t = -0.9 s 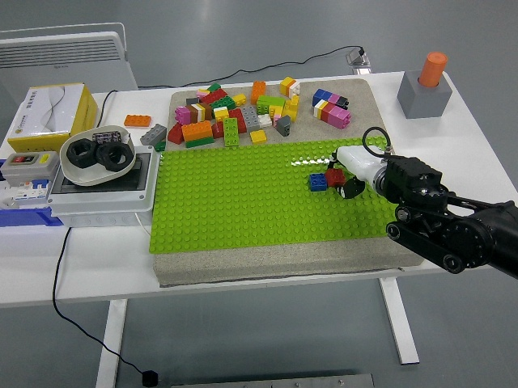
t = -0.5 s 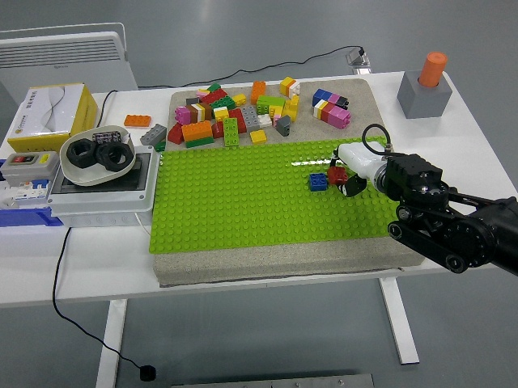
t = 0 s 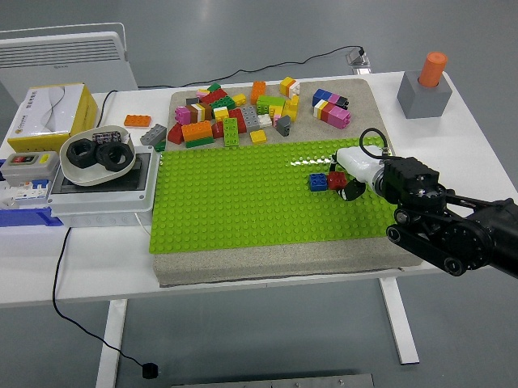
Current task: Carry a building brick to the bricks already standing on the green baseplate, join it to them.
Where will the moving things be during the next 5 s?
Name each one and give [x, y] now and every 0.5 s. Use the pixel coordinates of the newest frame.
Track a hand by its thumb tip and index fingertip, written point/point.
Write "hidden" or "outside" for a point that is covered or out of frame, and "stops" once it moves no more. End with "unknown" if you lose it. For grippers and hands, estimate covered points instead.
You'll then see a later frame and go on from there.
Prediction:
white and black robot hand: [338, 191]/[330, 171] [337, 192]/[329, 171] [333, 191]/[327, 170] [333, 185]/[329, 162] [318, 187]/[333, 164] [312, 189]/[333, 168] [313, 194]/[333, 175] [313, 195]/[333, 178] [312, 195]/[332, 179] [308, 181]/[328, 168] [325, 147]/[340, 137]

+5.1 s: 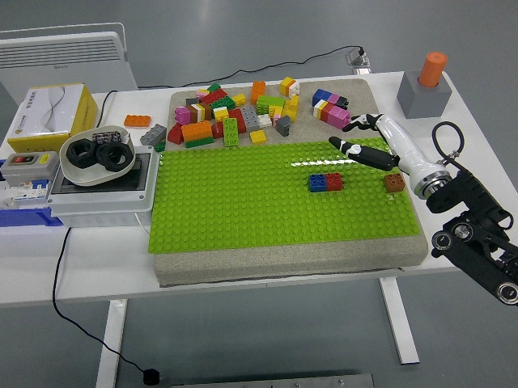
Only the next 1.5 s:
white and black robot hand: [329, 139]/[343, 129] [400, 122]/[410, 109] [422, 148]/[429, 121] [421, 154]/[427, 125]

